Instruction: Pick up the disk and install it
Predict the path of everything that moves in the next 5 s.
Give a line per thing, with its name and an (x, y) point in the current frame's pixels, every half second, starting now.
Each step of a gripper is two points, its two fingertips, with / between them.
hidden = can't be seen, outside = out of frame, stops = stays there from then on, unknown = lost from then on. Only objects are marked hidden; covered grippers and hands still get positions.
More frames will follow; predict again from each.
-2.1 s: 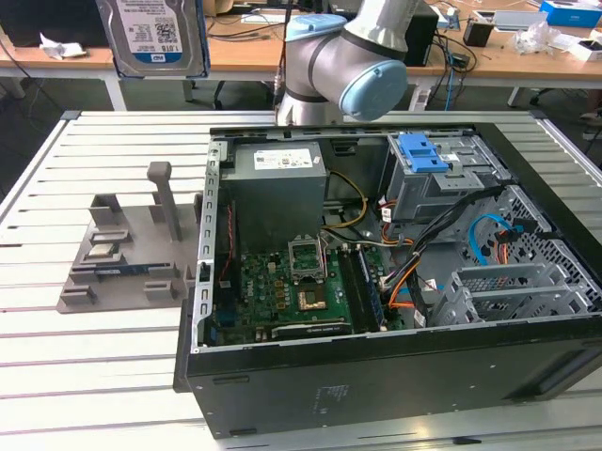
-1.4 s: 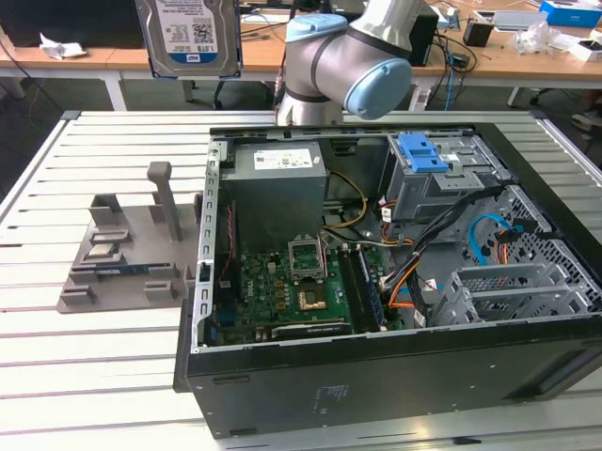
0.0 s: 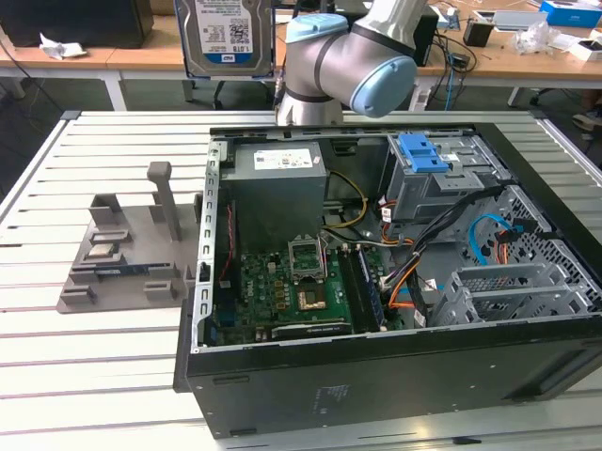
hard disk in blue caddy: (224, 14) (234, 14) (246, 14) (259, 14) (273, 14) (285, 14) (296, 14) (308, 14) (309, 16) (311, 19) (313, 22)
gripper: outside outside outside outside outside outside outside outside outside outside outside/(296, 2)

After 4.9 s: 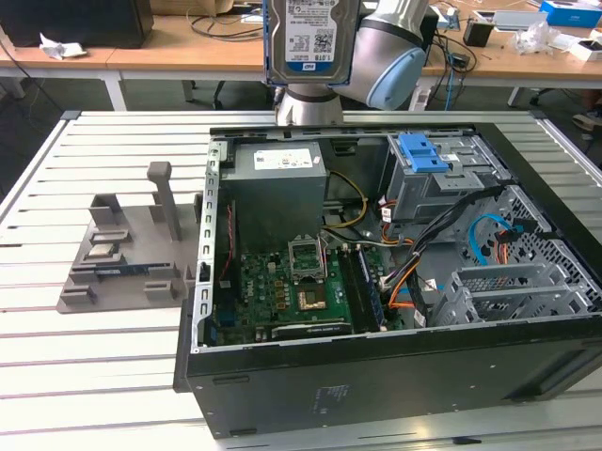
hard disk in blue caddy: (312, 21) (313, 25) (314, 30) (315, 34) (315, 36) (316, 39) (317, 42) (318, 43) (318, 45) stops
gripper: outside outside/(297, 7) (295, 3)/(297, 12) (296, 7)/(298, 16) (296, 10)/(299, 20) (297, 13)/(299, 23) (297, 15)/(300, 25) (297, 18)/(300, 28) (298, 21)/(300, 31) stops

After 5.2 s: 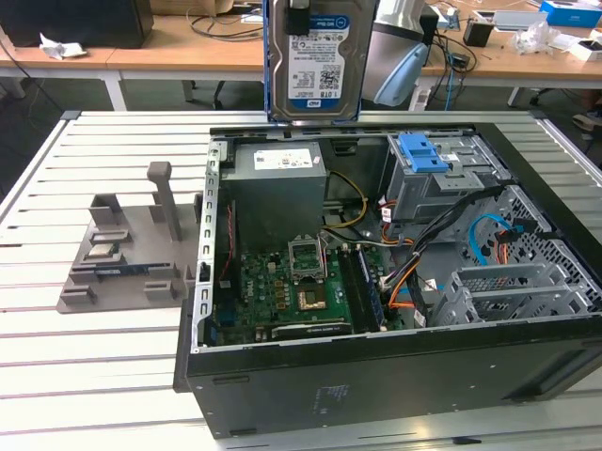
hard disk in blue caddy: (319, 50) (319, 52) (320, 54) (321, 56) (321, 58) (322, 61) (323, 64) (324, 70) (326, 79) (328, 88) (330, 96)
gripper: (298, 26)/(301, 36) (298, 28)/(301, 38) (299, 30)/(302, 41) (299, 33)/(302, 44) (300, 35)/(303, 47) (300, 38)/(303, 50) (300, 41)/(303, 53) (301, 46)/(304, 58) (303, 60)/(307, 73) (304, 66)/(308, 80) (305, 74)/(309, 89)

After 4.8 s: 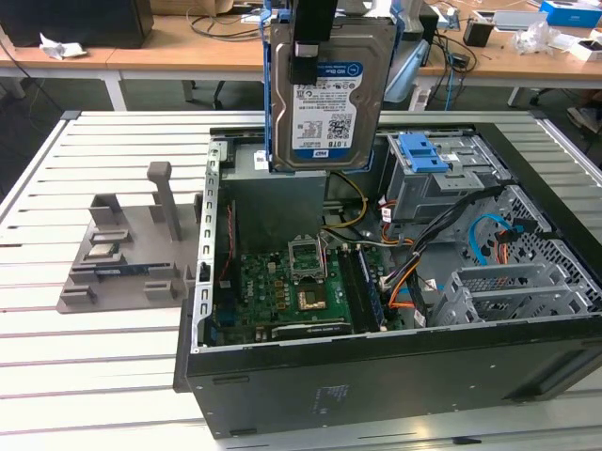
hard disk in blue caddy: (329, 92) (331, 101) (333, 110) (335, 117) (338, 132) (341, 143) (343, 150) (346, 160) (349, 173) (354, 181) (361, 184)
gripper: (305, 72)/(309, 86) (307, 81)/(310, 97) (308, 88)/(312, 105) (309, 98)/(314, 115) (312, 111)/(316, 130) (313, 120)/(318, 141) (314, 128)/(319, 149) (316, 137)/(321, 159) (318, 149)/(323, 173) (321, 160)/(327, 185) (331, 160)/(338, 186)

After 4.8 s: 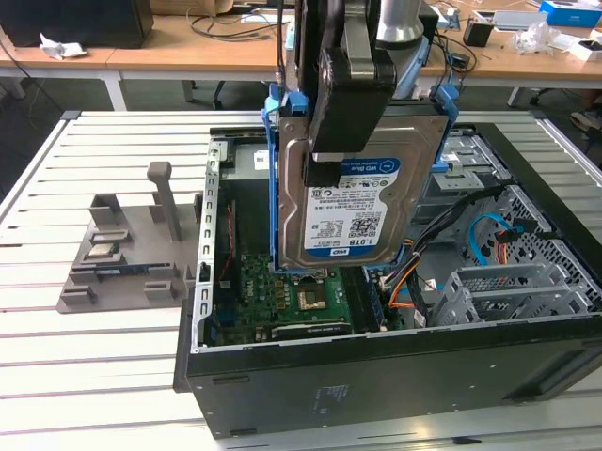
hard disk in blue caddy: (357, 184) (367, 185) (374, 185) (383, 185) (404, 185) (426, 185) (446, 186) (467, 186) (493, 186) (519, 187) (542, 188)
gripper: (325, 159)/(331, 185) (337, 160)/(344, 186) (337, 160)/(344, 186) (351, 160)/(359, 185) (370, 159)/(379, 185) (393, 159)/(404, 185) (411, 159)/(423, 185) (433, 160)/(447, 185) (457, 160)/(472, 185) (482, 160)/(499, 185) (510, 161)/(529, 185)

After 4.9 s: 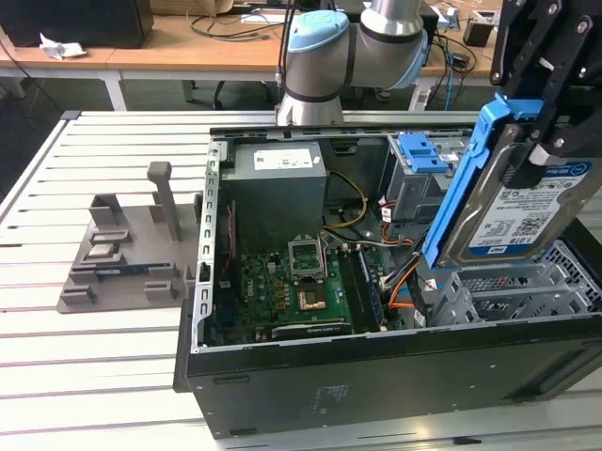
hard disk in blue caddy: (540, 187) (548, 192) (556, 197) (564, 203) (570, 207) (567, 210) (564, 212) (562, 214) (561, 216) (557, 218) (553, 224)
gripper: (506, 161)/(524, 185) (526, 161)/(546, 185) (549, 162)/(570, 186) (552, 171)/(572, 195) (553, 183)/(573, 207) (545, 186)/(563, 209) (544, 187)/(562, 210) (544, 187)/(562, 210) (543, 189)/(561, 212) (539, 193)/(556, 215) (536, 197)/(552, 219)

